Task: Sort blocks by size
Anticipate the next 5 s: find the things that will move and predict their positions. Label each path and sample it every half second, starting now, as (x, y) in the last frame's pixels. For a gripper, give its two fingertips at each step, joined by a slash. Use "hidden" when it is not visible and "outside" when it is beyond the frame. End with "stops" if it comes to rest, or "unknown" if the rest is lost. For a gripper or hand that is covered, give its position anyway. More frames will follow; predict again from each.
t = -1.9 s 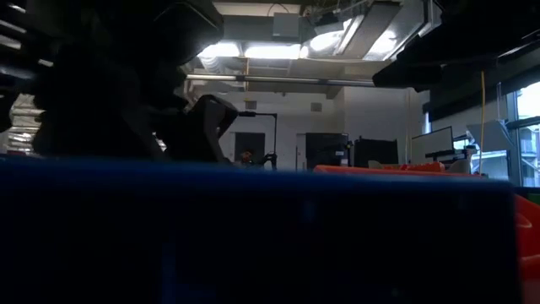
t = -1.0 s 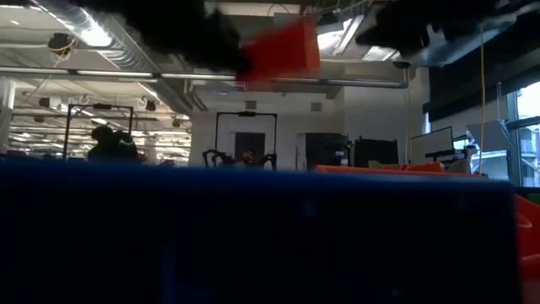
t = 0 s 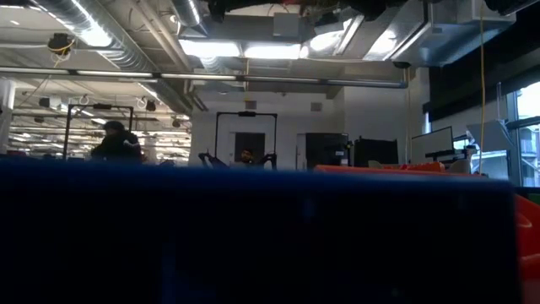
red toy block: (289, 1) hidden hidden (331, 21) (358, 72) (385, 122) (394, 145) (403, 155) (392, 157) hidden hidden
robot's left gripper: outside outside outside (278, 10)/outside (276, 15)/(280, 7) (275, 21)/(279, 14) (275, 28)/(279, 21) stops
robot's right gripper: outside outside outside (323, 32)/(326, 32) (354, 106)/(357, 103) (387, 140)/(390, 138) (396, 150)/(399, 148) (403, 154)/(407, 151) (398, 160)/(405, 155) (400, 159)/(407, 152) (369, 131)/(374, 128)

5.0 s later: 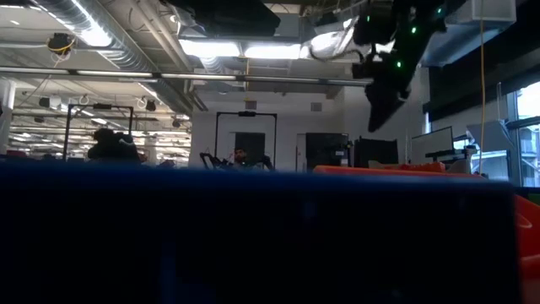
robot's left gripper: (274, 31)/(278, 24) (274, 52)/(277, 44) (274, 104)/(276, 97) (285, 133)/(288, 125) (289, 177)/(292, 174) (306, 186)/(311, 180) (299, 214)/(306, 219) (310, 177)/(326, 173) (329, 193)/(345, 196) (342, 214)/(356, 220) (346, 189)/(354, 191)
robot's right gripper: (369, 131)/(374, 128) (348, 87)/(345, 92) (384, 52)/(364, 68) (393, 139)/(368, 147) (384, 155)/(359, 162) (384, 153)/(358, 160) (383, 151)/(357, 159) (385, 156)/(359, 162) (385, 157)/(359, 163) (386, 159)/(360, 165) (388, 136)/(363, 146)

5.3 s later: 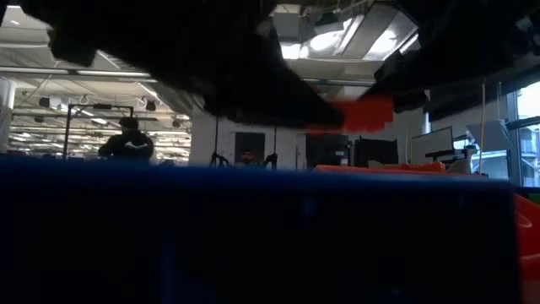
orange-red toy block: (353, 116) (348, 74) (345, 41) (346, 44) (366, 50) (382, 111) (405, 143) (402, 154) (411, 163) stops
robot's left gripper: (331, 120)/(339, 117) (329, 57)/(339, 45) (331, 50)/(342, 37) (321, 54)/(338, 34) (279, 88)/(287, 74) (271, 98)/(278, 86) stops
robot's right gripper: (381, 90)/(359, 107) (354, 40)/(337, 62) (346, 31)/(334, 48) (343, 39)/(334, 52) (366, 47)/(369, 50) (383, 109)/(389, 107) (402, 141)/(409, 139) (395, 151)/(400, 149) (403, 163)/(411, 156) (392, 144)/(402, 140) (366, 102)/(366, 108)

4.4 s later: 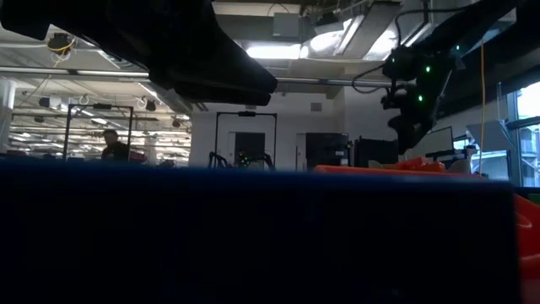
robot's left gripper: (270, 99)/(276, 87) (270, 99)/(276, 87) (270, 99)/(276, 88) (270, 97)/(272, 78) (286, 114)/(287, 93) (354, 162)/(372, 157) (354, 197)/(373, 203) (358, 168)/(379, 163) (362, 190)/(387, 192) (358, 172)/(383, 169) (357, 215)/(382, 220)
robot's right gripper: (399, 153)/(409, 147) (367, 108)/(370, 113) (375, 63)/(361, 80) (411, 76)/(376, 96) (450, 69)/(391, 101) (485, 109)/(402, 137) (480, 105)/(401, 137) (485, 106)/(403, 139) (482, 98)/(400, 133) stops

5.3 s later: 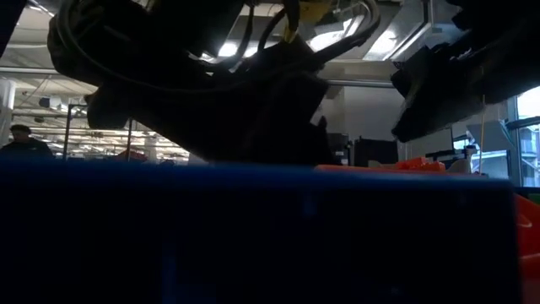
dark red toy block: hidden (397, 85) (405, 47) (407, 32) (407, 33) (398, 27) (377, 86) (394, 118) (396, 134) (389, 150) (394, 164)
robot's left gripper: (365, 211)/(379, 214) (363, 107)/(378, 102) (372, 54)/(392, 39) (381, 37)/(401, 18) (378, 41)/(404, 16) (336, 97)/(355, 89) (319, 128)/(334, 128) (315, 133)/(330, 134) stops
robot's right gripper: (490, 94)/(406, 136) (436, 43)/(398, 77) (464, 12)/(409, 48) (416, 13)/(380, 42) (412, 23)/(388, 40) (394, 23)/(385, 31) (380, 86)/(384, 84) (391, 121)/(399, 118) (388, 136)/(398, 135) (381, 150)/(392, 149) (379, 148)/(396, 146)

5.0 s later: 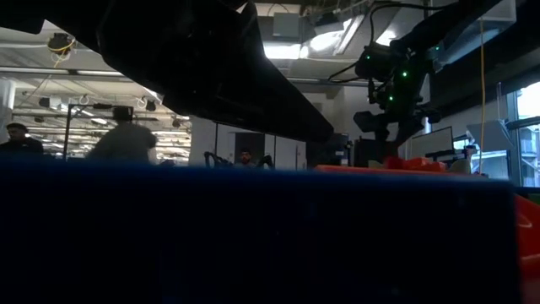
robot's left gripper: (315, 133)/(330, 134) (315, 133)/(330, 134) (315, 131)/(330, 131) (330, 108)/(346, 100) (325, 120)/(339, 89) (328, 175)/(346, 163) (339, 177)/(357, 177) (342, 178)/(360, 180) (343, 177)/(361, 179) (343, 176)/(361, 178) (304, 99)/(311, 84)
robot's right gripper: (379, 148)/(396, 146) (376, 141)/(395, 138) (357, 90)/(369, 97) (386, 64)/(377, 77) (412, 124)/(385, 127) (390, 143)/(374, 141) (391, 144)/(375, 142) (449, 107)/(399, 125) (407, 236)/(369, 221) (379, 229)/(369, 224) (381, 219)/(372, 214)

